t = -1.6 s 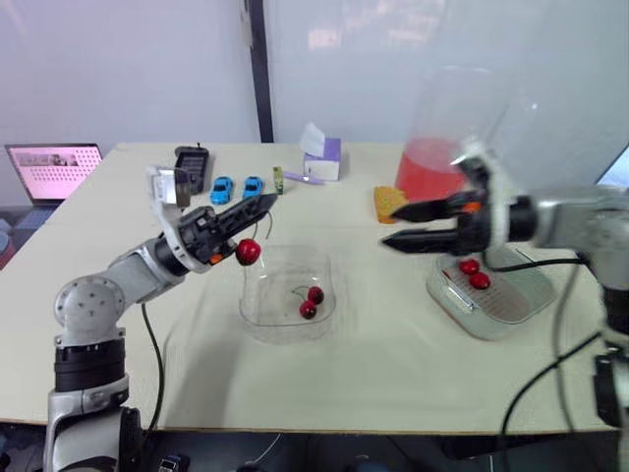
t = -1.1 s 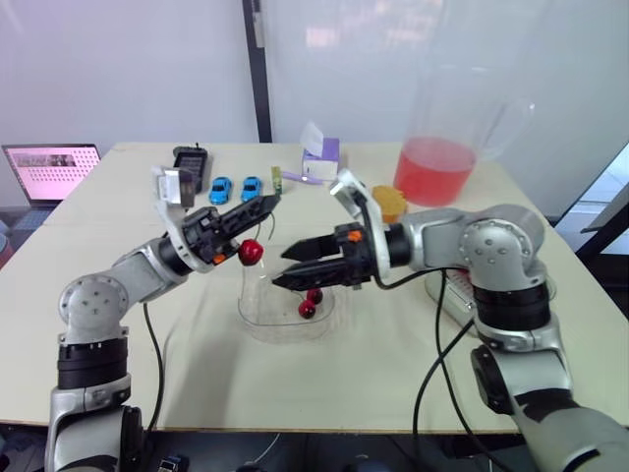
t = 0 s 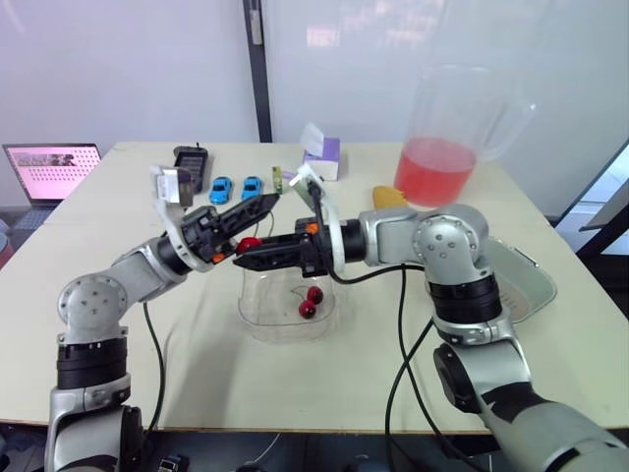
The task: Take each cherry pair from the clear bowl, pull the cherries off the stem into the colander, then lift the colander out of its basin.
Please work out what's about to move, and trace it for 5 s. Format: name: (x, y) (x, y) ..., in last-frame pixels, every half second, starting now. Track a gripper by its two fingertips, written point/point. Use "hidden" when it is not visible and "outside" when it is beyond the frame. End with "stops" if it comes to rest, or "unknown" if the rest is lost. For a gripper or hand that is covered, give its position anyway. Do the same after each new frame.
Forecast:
dark red cherry: (250, 250) (272, 263) (295, 276) (398, 285) (501, 293) (518, 301) (526, 305) (525, 304) (522, 302) (517, 301) hidden
red cherry: hidden hidden hidden hidden (469, 269) (461, 268) hidden hidden (461, 275) (454, 276) (452, 274)
red cherry: hidden hidden hidden hidden (486, 275) hidden hidden hidden (473, 269) hidden hidden
green cherry stem: (265, 221) (265, 223) (265, 224) (259, 225) (254, 226) (197, 249) hidden hidden (141, 280) hidden (135, 282)
left gripper: (276, 193)/(280, 195) (277, 191)/(280, 194) (277, 190)/(280, 193) (270, 191)/(274, 194) (263, 193)/(267, 196) (201, 220)/(204, 222) (140, 270)/(143, 274) (128, 267)/(132, 270) (157, 236)/(164, 246) (233, 283)/(245, 317) (206, 289)/(218, 324)
right gripper: (242, 247)/(232, 262) (265, 260)/(257, 276) (289, 272)/(281, 290) (393, 273)/(385, 285) (496, 274)/(489, 279) (407, 237)/(409, 280) (355, 235)/(367, 289) (339, 234)/(350, 286) (340, 241)/(343, 283) (326, 278)/(320, 305) (304, 295)/(298, 316)

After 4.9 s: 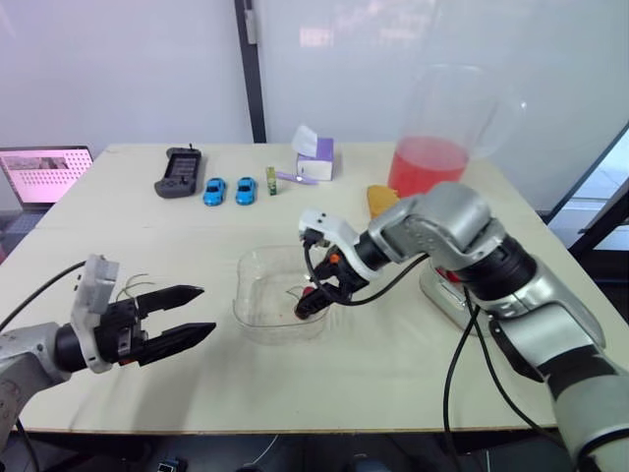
red cherry: (302, 311) (305, 310) (308, 309) (311, 308) (305, 301) (298, 300) (295, 285) (284, 264) (264, 248) (262, 244) (261, 243)
green cherry stem: (294, 292) (295, 291) (296, 291) (298, 290) hidden hidden (283, 258) (272, 243) (253, 219) stops
clear plastic bowl: (281, 294) (283, 295) (284, 296) (286, 297) (294, 299) (298, 300) stops
left gripper: (204, 290)/(216, 324) (214, 285)/(226, 320) (223, 280)/(237, 315) (232, 274)/(247, 311) (233, 269)/(248, 306) (232, 266)/(248, 303) (204, 235)/(216, 257) (200, 207)/(208, 216) (226, 194)/(231, 197) (234, 197)/(239, 200) (248, 201)/(252, 204)
right gripper: (303, 295)/(298, 316) (308, 295)/(301, 317) (313, 294)/(304, 319) (317, 294)/(308, 321) (318, 298)/(306, 315) (312, 298)/(299, 314) (303, 282)/(295, 300) (290, 260)/(280, 280) (272, 241)/(255, 263) (270, 237)/(253, 259) (269, 237)/(251, 258)

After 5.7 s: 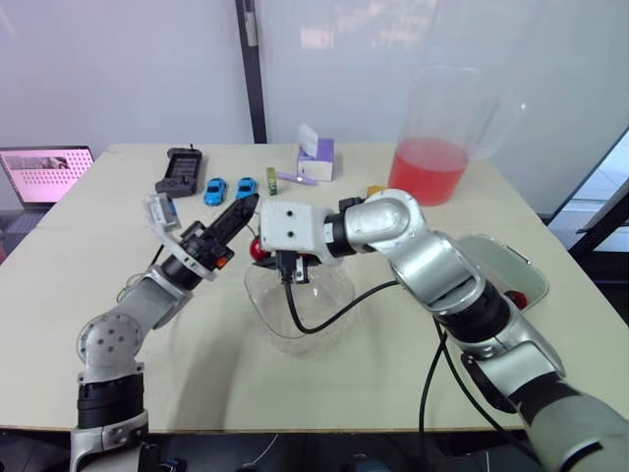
red cherry: hidden hidden (266, 218) (266, 235) (277, 236) (290, 245) (293, 246) (300, 245) (300, 245) (334, 271) (428, 281)
red cherry: (260, 249) (262, 247) (262, 252) (257, 259) (262, 256) (275, 266) (279, 266) (281, 266) (283, 265) (281, 261) (287, 261)
green cherry stem: (252, 219) (253, 218) (251, 224) (248, 228) (260, 223) (273, 233) (278, 234) (280, 234) (281, 233) (279, 229) (284, 230)
left gripper: (255, 194)/(259, 196) (254, 196)/(258, 199) (254, 199)/(258, 202) (252, 204)/(256, 206) (269, 196)/(273, 199) (285, 208)/(289, 211) (289, 208)/(293, 211) (290, 208)/(294, 211) (291, 208)/(295, 210) (286, 201)/(289, 204) (290, 202)/(293, 205)
right gripper: (269, 242)/(253, 264) (270, 239)/(254, 263) (272, 222)/(259, 280) (312, 235)/(312, 282) (316, 243)/(307, 271) (281, 240)/(269, 259) (282, 245)/(274, 258) (289, 243)/(282, 257) (289, 244)/(282, 256) (327, 267)/(319, 285) (425, 253)/(410, 274)

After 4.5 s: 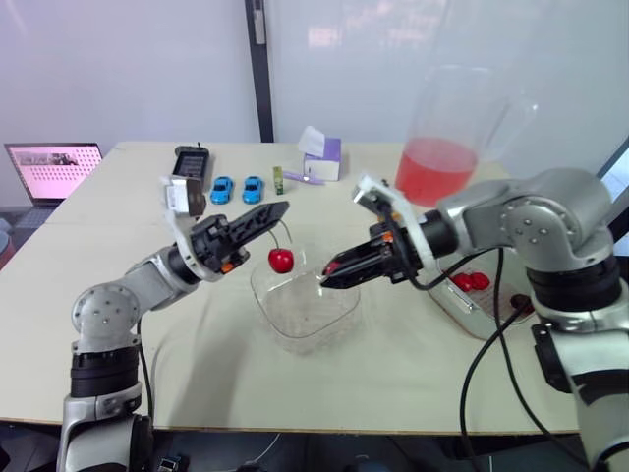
red cherry: (334, 271) (428, 281) (497, 299) (511, 311) hidden hidden hidden hidden hidden (511, 311) (511, 311)
red cherry: (281, 261) (287, 261) (286, 260) (281, 252) (273, 249) (266, 245) (268, 240) (282, 238) (343, 247) (403, 257) (446, 276)
red cherry: (462, 282) (461, 280) (456, 275) (455, 272) (454, 270) (454, 270) (456, 270) (457, 270) (459, 270) stops
green cherry stem: (279, 229) (284, 230) (283, 229) (279, 221) (270, 217) (262, 215) (262, 213) (262, 213) (257, 217) stops
left gripper: (286, 201)/(289, 204) (290, 202)/(293, 205) (288, 202)/(292, 204) (284, 192)/(288, 195) (274, 188)/(278, 191) (265, 185)/(269, 188) (265, 183)/(269, 186) (264, 182)/(268, 185) (259, 183)/(263, 186) (255, 184)/(258, 187) (259, 182)/(263, 185)
right gripper: (327, 267)/(319, 285) (425, 253)/(410, 274) (470, 221)/(449, 242) (322, 227)/(314, 261) (271, 245)/(256, 281) (270, 240)/(256, 267) (271, 236)/(260, 256) (283, 235)/(275, 249) (344, 242)/(335, 258) (404, 250)/(396, 267) (459, 244)/(441, 270)

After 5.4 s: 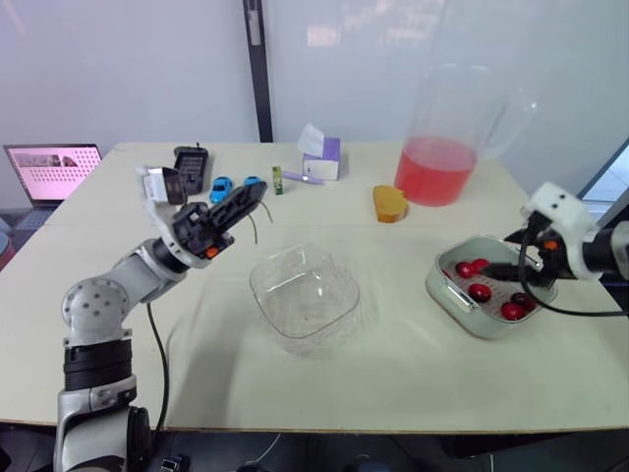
red cherry: (480, 292) (485, 289) (495, 291) (503, 294) (506, 296) (501, 294) (496, 293) hidden hidden hidden hidden
red cherry: (480, 266) (480, 267) (487, 271) (491, 273) (490, 274) (484, 274) (478, 273) (477, 274) (478, 274) (477, 273) (474, 271)
green cherry stem: (258, 217) (215, 237) (164, 271) hidden hidden hidden hidden hidden hidden hidden hidden
left gripper: (263, 181)/(267, 183) (218, 207)/(222, 209) (157, 239)/(161, 243) (164, 239)/(183, 244) (179, 240)/(206, 252) (183, 259)/(199, 281) (186, 278)/(192, 311) (238, 273)/(235, 321) (260, 274)/(258, 324) (261, 271)/(261, 320) (259, 268)/(260, 315)
right gripper: (503, 239)/(478, 271) (415, 194)/(412, 241) (363, 199)/(367, 252) (372, 209)/(373, 256) (413, 229)/(408, 270) (483, 267)/(471, 303) (554, 306)/(533, 337) (486, 279)/(462, 302) (455, 283)/(435, 298) (453, 287)/(438, 298) (454, 288)/(444, 296)

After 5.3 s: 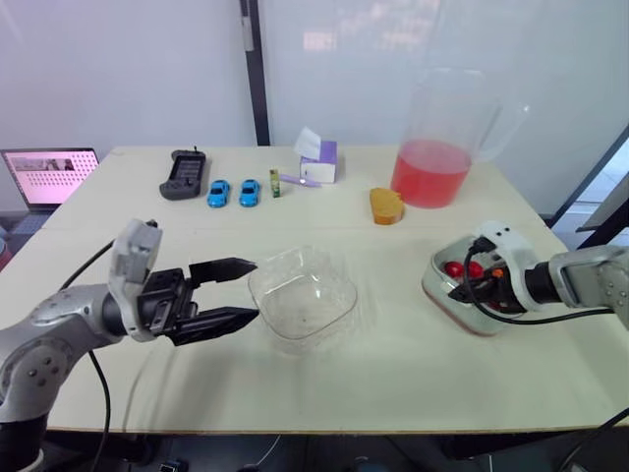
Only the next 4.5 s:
red cherry: hidden hidden hidden (486, 275) (488, 260) (468, 230) (418, 214) (390, 220) (382, 231) (375, 241)
red cherry: (453, 268) (451, 270) (452, 270) (455, 266) (458, 249) (438, 220) (391, 206) (364, 215) (356, 228) (350, 239)
red cherry: (473, 269) (468, 272) (469, 272) (472, 266) (475, 249) (454, 219) (405, 204) (377, 211) (369, 224) (362, 234)
pale green colander: (486, 282) (488, 283) (490, 282) (493, 277) (495, 261) (474, 231) (425, 213) (397, 219) (388, 231) (381, 241)
left gripper: (258, 265)/(259, 312) (259, 261)/(261, 305) (265, 258)/(267, 302) (270, 254)/(271, 300) (265, 245)/(272, 284) (252, 237)/(265, 275) (246, 239)/(262, 279) (246, 239)/(262, 280) (245, 236)/(261, 278) (244, 234)/(260, 275)
right gripper: (455, 289)/(447, 295) (457, 288)/(450, 294) (464, 290)/(456, 296) (469, 287)/(462, 293) (474, 273)/(467, 279) (457, 245)/(449, 251) (411, 228)/(403, 235) (384, 235)/(374, 244) (376, 247)/(364, 262) (370, 257)/(356, 276)

